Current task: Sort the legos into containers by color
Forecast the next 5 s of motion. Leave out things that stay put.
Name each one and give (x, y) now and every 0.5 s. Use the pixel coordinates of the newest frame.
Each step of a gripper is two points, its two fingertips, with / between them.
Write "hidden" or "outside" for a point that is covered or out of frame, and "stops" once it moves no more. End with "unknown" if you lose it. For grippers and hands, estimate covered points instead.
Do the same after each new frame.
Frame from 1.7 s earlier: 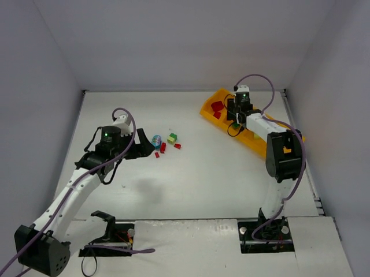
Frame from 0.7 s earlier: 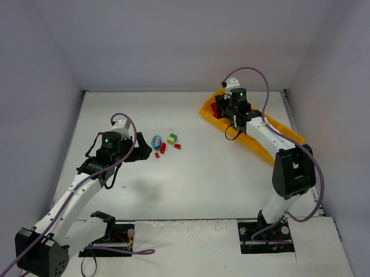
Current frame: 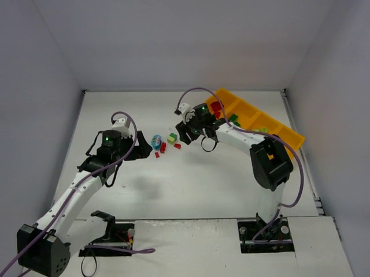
small red brick: (177, 146) hidden hidden (179, 146) hidden hidden hidden (220, 104) stops
robot's right gripper: (180, 139)/(185, 133) (175, 148)/(178, 143) (175, 149)/(177, 146) (181, 142)/(182, 141) (215, 100)/(216, 100) (212, 102)/(218, 100) (184, 117)/(191, 114) (160, 138)/(170, 136) (156, 145)/(164, 144) (159, 147)/(162, 146) (165, 143)/(165, 143)

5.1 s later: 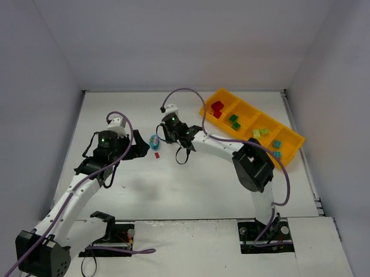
robot's right gripper: (167, 135)/(167, 135) (215, 102)/(215, 102) (214, 100)/(221, 99) (187, 116)/(194, 113) (158, 149)/(165, 144) (155, 158)/(162, 155) (153, 156)/(156, 154) (168, 148)/(170, 148) (217, 104)/(218, 104) (216, 99)/(223, 99) (202, 107)/(209, 105)

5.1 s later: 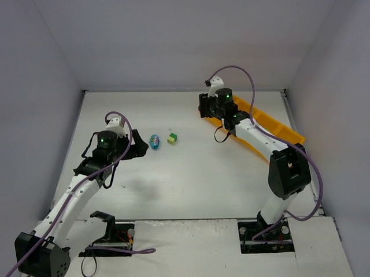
teal oval printed brick: (154, 142) (154, 142) (154, 142) (154, 142) hidden hidden hidden hidden hidden hidden (288, 147)
robot's left gripper: (131, 147)/(147, 145) (132, 147)/(147, 145) (130, 151)/(145, 149) (121, 149)/(138, 146) (120, 152)/(136, 149) (119, 152)/(136, 149) (119, 152)/(136, 149) (119, 153)/(136, 150) stops
robot's right gripper: (199, 108)/(206, 106) (178, 126)/(187, 120) (183, 136)/(193, 130) (159, 137)/(173, 132) (145, 146)/(161, 142) (149, 142)/(156, 140) (175, 126)/(184, 125) (277, 127)/(285, 132) (281, 139)/(288, 145) (265, 125)/(277, 132) (206, 123)/(214, 122)

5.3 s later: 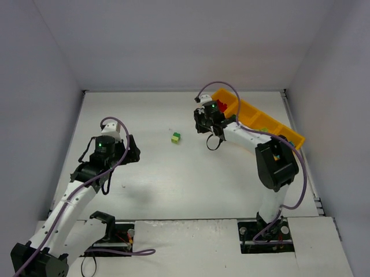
dark green brick: (177, 136) (177, 136) (174, 141) (173, 141) (173, 141) hidden hidden hidden (172, 144) stops
robot's right gripper: (196, 127)/(198, 126) (184, 129)/(186, 128) (173, 135)/(177, 133) (161, 130)/(163, 129) (159, 133)/(159, 133) (162, 141)/(162, 141) (166, 146)/(166, 146) (166, 134)/(171, 128) (179, 144)/(186, 128) (177, 149)/(182, 134) (175, 150)/(179, 136)

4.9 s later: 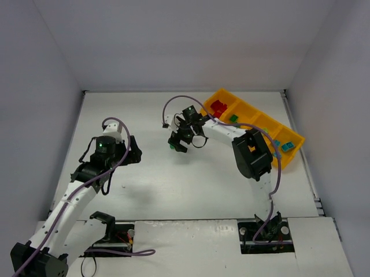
dark green brick: (172, 144) (172, 144) (174, 147) (176, 149) (176, 141) (182, 138) stops
robot's left gripper: (123, 153)/(140, 151) (124, 153)/(140, 151) (124, 153)/(140, 151) (132, 152)/(148, 150) (152, 136)/(163, 134) (164, 133)/(173, 131) (175, 135)/(183, 133) (179, 134)/(185, 132) (180, 135)/(186, 133) (183, 136)/(187, 135) (184, 136)/(186, 135)
robot's right gripper: (175, 150)/(179, 135) (175, 151)/(178, 138) (176, 147)/(177, 143) (179, 154)/(180, 150) (180, 148)/(183, 143) (184, 144)/(188, 139) stops

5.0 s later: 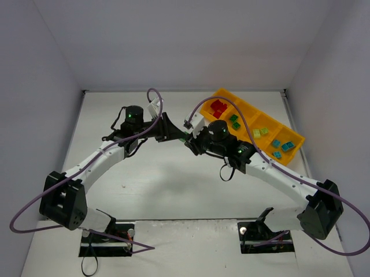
dark green brick: (183, 137) (184, 136) (185, 135) (186, 133) (182, 135) (178, 141) (175, 144) (176, 145) (181, 135) (186, 129) (187, 125)
robot's left gripper: (184, 136)/(186, 135) (186, 136)/(187, 135) (186, 136)/(188, 135) (186, 132)/(187, 131) (182, 134)/(184, 133) (177, 140)/(179, 139) (174, 143)/(177, 143) (175, 143)/(177, 143) (181, 135)/(183, 134) (186, 129)/(188, 128) (188, 125)/(189, 123)
robot's right gripper: (185, 144)/(188, 139) (186, 144)/(190, 139) (188, 144)/(191, 139) (192, 148)/(196, 144) (210, 140)/(214, 137) (243, 130)/(249, 130) (255, 129)/(260, 131) (249, 127)/(263, 131) (214, 129)/(227, 120) (196, 135)/(206, 120) (189, 138)/(197, 123)

